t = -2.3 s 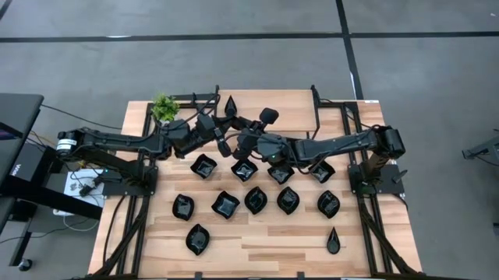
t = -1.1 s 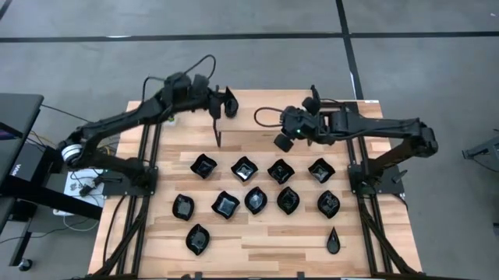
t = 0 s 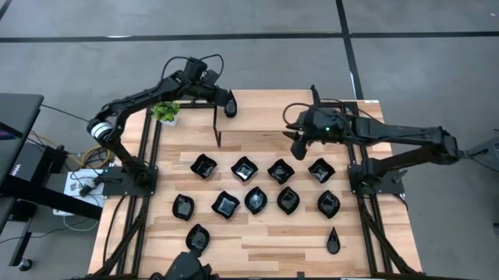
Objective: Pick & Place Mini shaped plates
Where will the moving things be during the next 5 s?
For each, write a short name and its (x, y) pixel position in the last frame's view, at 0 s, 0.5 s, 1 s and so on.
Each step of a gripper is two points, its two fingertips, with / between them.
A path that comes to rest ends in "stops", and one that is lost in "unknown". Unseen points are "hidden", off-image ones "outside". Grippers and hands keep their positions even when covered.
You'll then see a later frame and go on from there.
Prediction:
robot's left gripper: (231, 99)/(231, 100) (230, 100)/(231, 100) (230, 99)/(231, 99) (230, 99)/(231, 99) (227, 94)/(230, 96) (230, 106)/(232, 108) (219, 137)/(221, 141) (215, 146)/(216, 151) stops
robot's right gripper: (283, 132)/(285, 127) (284, 132)/(287, 127) (284, 132)/(287, 127) (284, 131)/(286, 126) (284, 131)/(286, 126) (284, 138)/(287, 132) (306, 188)/(307, 183) (337, 221)/(342, 218) (337, 243)/(343, 242) (343, 237)/(349, 235) (338, 242)/(344, 240)

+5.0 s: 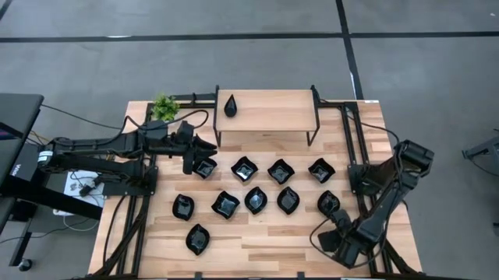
black teardrop dish: hidden hidden hidden hidden hidden (274, 163) (260, 129) (247, 128) (239, 127) (235, 125) (237, 123)
robot's left gripper: (217, 148)/(217, 152) (217, 147)/(217, 151) (217, 147)/(217, 151) (217, 147)/(217, 151) (217, 153)/(217, 158) (225, 158)/(224, 165) (234, 131)/(237, 139) (233, 122)/(237, 129) (233, 122)/(237, 129) (229, 117)/(234, 124) (228, 116)/(233, 123)
robot's right gripper: (338, 242)/(344, 240) (334, 244)/(338, 242) (336, 244)/(336, 244) (332, 244)/(332, 244) (305, 222)/(305, 222) (276, 157)/(276, 157) (263, 125)/(263, 125) (250, 122)/(250, 122) (245, 124)/(245, 124) (240, 120)/(240, 120) (240, 118)/(240, 118)

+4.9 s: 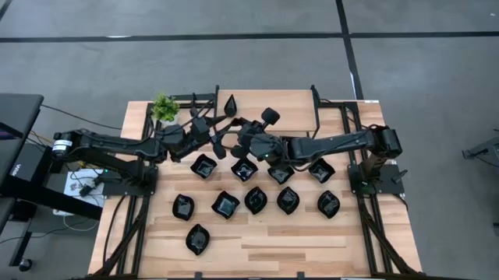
black teardrop dish: (237, 124) (235, 122) (233, 121) (231, 120) (234, 110) (233, 101) stops
robot's left gripper: (228, 116)/(233, 123) (229, 117)/(233, 122) (231, 119)/(231, 119) (227, 114)/(228, 115) (228, 104)/(228, 104) stops
robot's right gripper: (241, 119)/(241, 119) (239, 119)/(239, 119) (237, 121)/(238, 120) (246, 123)/(252, 115) (289, 133)/(298, 123) (293, 146)/(300, 138) (305, 149)/(310, 142) (309, 150)/(311, 146) (311, 150)/(313, 145) (317, 149)/(318, 145) (325, 140)/(326, 137)

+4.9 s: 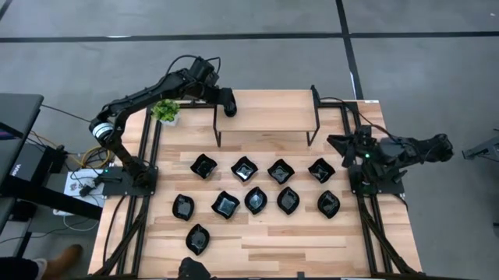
robot's left gripper: (226, 101)/(227, 101) (227, 102)/(227, 102) (227, 103)/(227, 103) (226, 104)/(227, 104) (227, 105)/(229, 105) (222, 98)/(224, 98) (217, 140)/(217, 140) (213, 171)/(213, 172) (210, 178)/(210, 178) (200, 179)/(200, 179) (197, 177)/(197, 178)
robot's right gripper: (326, 139)/(328, 136) (319, 146)/(320, 143) (322, 146)/(322, 143) (322, 146)/(322, 143) (322, 146)/(322, 143) (322, 146)/(322, 142) (325, 143)/(324, 140) (326, 143)/(325, 140) (326, 144)/(325, 141) (317, 155)/(316, 151) (301, 171)/(302, 167)

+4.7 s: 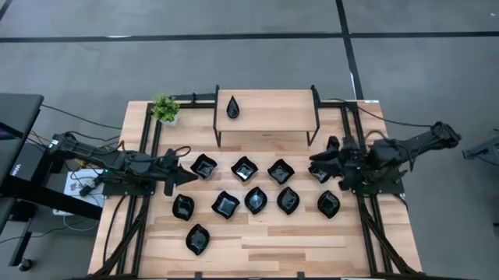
robot's right gripper: (309, 163)/(308, 158) (300, 178)/(302, 174) (298, 192)/(300, 189) (302, 196)/(305, 193) (305, 200)/(308, 197) (301, 198)/(305, 195) (296, 175)/(301, 173) (291, 171)/(296, 166) (288, 172)/(293, 167) (285, 173)/(288, 169) (285, 170)/(285, 170)

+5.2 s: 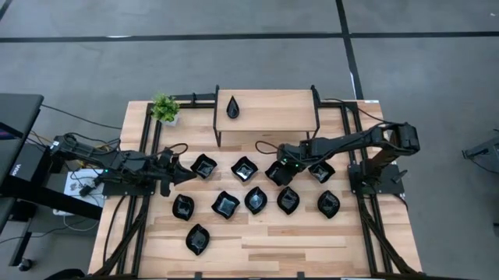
black wavy square dish: (278, 173) (280, 172) (278, 172) (268, 157) (262, 120) (261, 106) stops
robot's right gripper: (285, 170)/(286, 170) (289, 166)/(289, 166) (288, 171)/(288, 171) (274, 153)/(274, 153) (273, 109)/(273, 109) (269, 105)/(269, 105) (272, 102)/(272, 102) stops

